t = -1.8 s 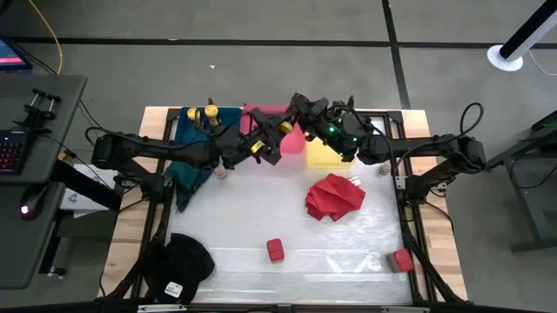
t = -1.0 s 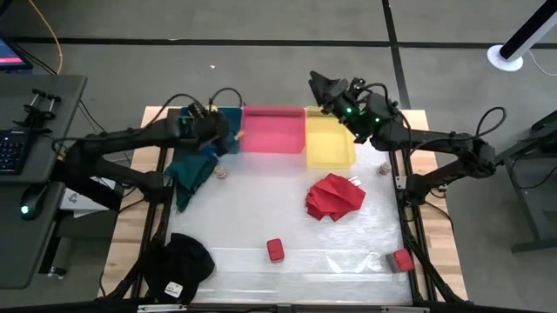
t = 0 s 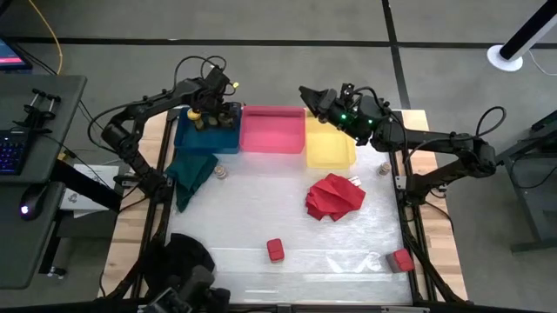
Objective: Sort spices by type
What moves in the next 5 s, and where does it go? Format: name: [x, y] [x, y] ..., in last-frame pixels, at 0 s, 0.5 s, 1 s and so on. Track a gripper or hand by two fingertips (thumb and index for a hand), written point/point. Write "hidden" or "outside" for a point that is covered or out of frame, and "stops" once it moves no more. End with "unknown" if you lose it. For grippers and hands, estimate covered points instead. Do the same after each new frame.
human hand: outside outside outside outside outside outside outside outside [237, 298]/[231, 282] [235, 292]/[229, 275] [234, 288]/[227, 270]
robot's left gripper: [220, 114]/[230, 115] [220, 109]/[233, 111] [234, 102]/[244, 109] [217, 167]/[220, 181] [224, 165]/[224, 179] [220, 165]/[221, 178] [222, 171]/[223, 179] [253, 144]/[254, 153] [261, 114]/[260, 122] [255, 116]/[254, 124] [253, 112]/[253, 121]
robot's right gripper: [300, 88]/[301, 94] [300, 88]/[301, 94] [298, 91]/[300, 95] [295, 98]/[300, 101] [295, 99]/[300, 102] [294, 102]/[300, 104] [294, 102]/[300, 105] [295, 100]/[300, 103] [295, 99]/[300, 102] [294, 104]/[300, 107] [294, 104]/[300, 107]

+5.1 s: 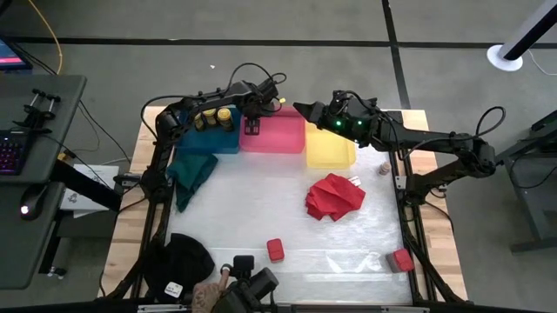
human hand: [233, 288]/[226, 269] [235, 288]/[228, 270] [236, 286]/[230, 270] [231, 280]/[225, 263] [238, 283]/[234, 272] [238, 287]/[232, 277] [238, 286]/[232, 275] [237, 286]/[231, 273] [240, 287]/[234, 277] [238, 291]/[232, 283] [238, 304]/[232, 297]
robot's left gripper: [253, 112]/[253, 121] [256, 115]/[256, 125] [255, 118]/[255, 128] [253, 115]/[254, 124] [256, 111]/[256, 121] [258, 117]/[257, 126] [259, 117]/[258, 127] [258, 113]/[257, 127] [260, 107]/[259, 121] [258, 112]/[258, 125] [259, 123]/[261, 136]

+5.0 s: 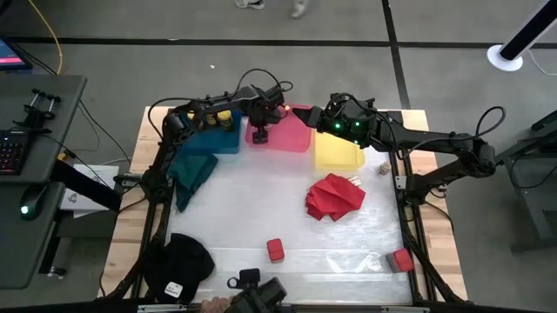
robot's left gripper: [259, 123]/[261, 136] [257, 133]/[258, 146] [255, 142]/[255, 156] [259, 127]/[263, 140] [272, 144]/[273, 154] [272, 158]/[273, 166] stops
robot's right gripper: [293, 110]/[300, 112] [293, 110]/[300, 112] [293, 110]/[300, 112] [294, 107]/[302, 108] [330, 132]/[344, 129] [366, 146]/[383, 144] [384, 154]/[390, 153] [386, 166]/[386, 166] [390, 163]/[390, 163] [388, 163]/[388, 163] [387, 168]/[387, 168]

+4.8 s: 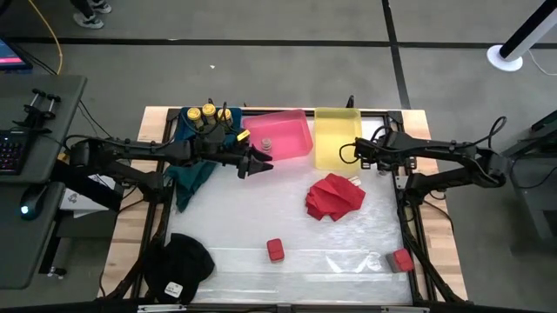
small clear spice shaker: [385, 169] [374, 172] [368, 182] [368, 203] [358, 224] [328, 231] [301, 217] [283, 199] [266, 182] hidden hidden
robot's left gripper: [273, 160]/[273, 167] [272, 161]/[273, 168] [272, 160]/[273, 168] [272, 160]/[273, 168] [270, 170]/[269, 180] [264, 178]/[263, 188] [263, 178]/[262, 188] [253, 173]/[248, 184] [240, 162]/[242, 177] [257, 169]/[259, 186] [262, 171]/[267, 186]
robot's right gripper: [387, 165]/[387, 165] [376, 170]/[376, 170] [368, 181]/[368, 181] [371, 201]/[371, 201] [359, 223]/[359, 223] [327, 237]/[327, 237] [295, 210]/[295, 210] [263, 177]/[263, 177] [261, 156]/[261, 156] [306, 129]/[306, 129] [314, 128]/[314, 128]

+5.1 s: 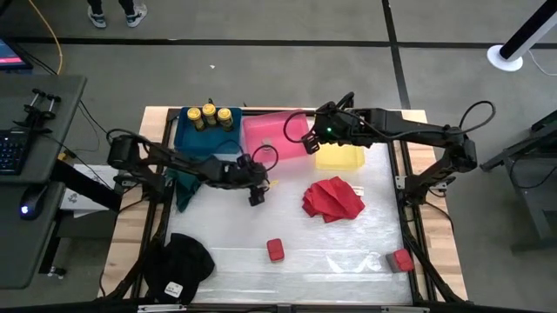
small clear spice shaker: hidden hidden [231, 153] [226, 163] [229, 172] [230, 172] [233, 170] [242, 163] [251, 157] stops
robot's left gripper: [262, 172]/[266, 187] [261, 172]/[264, 178] [232, 148]/[237, 153] [223, 161]/[229, 165] [227, 167]/[232, 172] [227, 167]/[232, 171] [232, 166]/[237, 170] [257, 139]/[261, 145] [271, 145]/[274, 150] stops
robot's right gripper: [314, 129]/[314, 129] [303, 131]/[303, 131] [270, 137]/[270, 137] [274, 138]/[274, 138] [271, 139]/[271, 139] [263, 151]/[263, 151] [260, 141]/[260, 141] [292, 108]/[292, 108] [300, 118]/[300, 118] stops

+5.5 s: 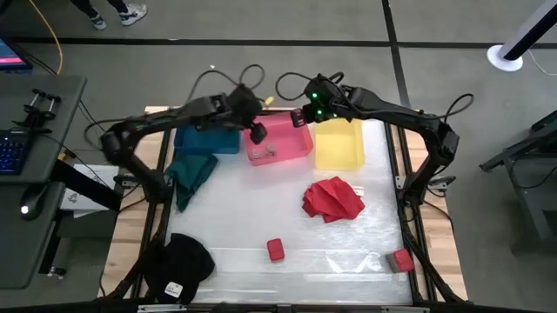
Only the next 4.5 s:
robot's left gripper: [256, 119]/[265, 129] [239, 170]/[240, 171] [235, 175]/[235, 175] [246, 171]/[246, 171] [246, 164]/[246, 164] [247, 169]/[247, 169] [239, 188]/[239, 188] [237, 201]/[237, 201] [242, 201]/[242, 201] [241, 209]/[241, 209]
robot's right gripper: [302, 114]/[302, 114] [276, 139]/[276, 139] [276, 142]/[276, 142] [272, 150]/[272, 150] [269, 153]/[269, 153] [271, 134]/[271, 134] [279, 146]/[279, 146] [279, 203]/[279, 203] [270, 242]/[280, 231] [267, 248]/[282, 237]

